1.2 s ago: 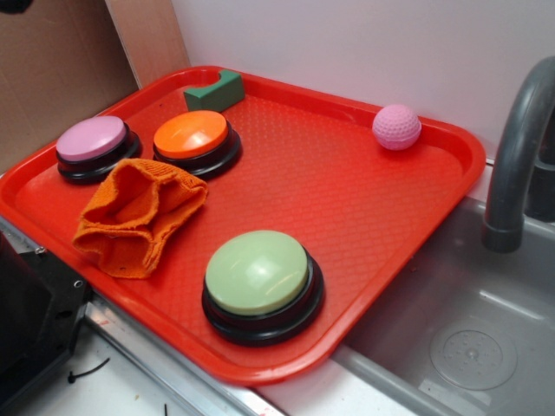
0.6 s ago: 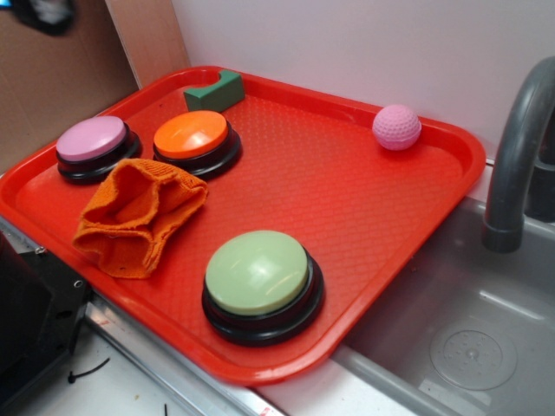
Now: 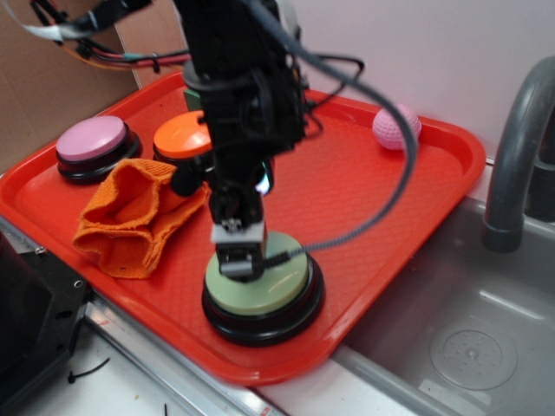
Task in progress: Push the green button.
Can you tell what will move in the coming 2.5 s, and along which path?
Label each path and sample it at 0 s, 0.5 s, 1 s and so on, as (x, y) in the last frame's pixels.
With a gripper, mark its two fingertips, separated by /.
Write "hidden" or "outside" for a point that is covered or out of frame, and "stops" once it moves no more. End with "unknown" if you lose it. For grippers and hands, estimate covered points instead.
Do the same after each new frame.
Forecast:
robot's right gripper: (256, 207)/(248, 272) (266, 224)/(251, 291) (294, 266)/(273, 333) (276, 253)/(253, 319) (254, 187)/(236, 254) (248, 171)/(231, 237)

